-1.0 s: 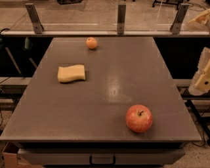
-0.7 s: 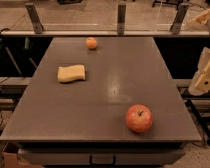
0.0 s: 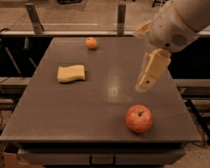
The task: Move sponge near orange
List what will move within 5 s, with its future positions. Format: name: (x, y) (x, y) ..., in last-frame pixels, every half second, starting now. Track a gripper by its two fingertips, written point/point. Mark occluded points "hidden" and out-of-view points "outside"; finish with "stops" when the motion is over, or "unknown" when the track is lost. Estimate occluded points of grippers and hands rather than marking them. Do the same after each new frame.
yellow sponge: (71, 73) (71, 73) (71, 73) (71, 73) (71, 73) (71, 73) (72, 71) (74, 67) (80, 62) (86, 59) (101, 52)
robot gripper: (140, 90)/(134, 34) (120, 90)/(117, 38) (99, 91)/(100, 42) (82, 90)/(87, 45) (74, 85)/(83, 47) (69, 87)/(78, 55) (69, 80)/(76, 59) (72, 72)/(77, 58) (79, 66)/(83, 53) (85, 63)/(89, 51) (100, 56)/(104, 44)

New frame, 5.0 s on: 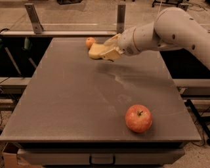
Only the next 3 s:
yellow sponge: (101, 52) (110, 45) (113, 44) (113, 45) (113, 46) (110, 47) (109, 47)
robot gripper: (100, 56)/(104, 44) (109, 49)/(113, 38) (111, 47)/(116, 37) (111, 48)/(116, 39) (111, 50)/(115, 41) (108, 51)/(115, 39) (105, 56)/(117, 35)

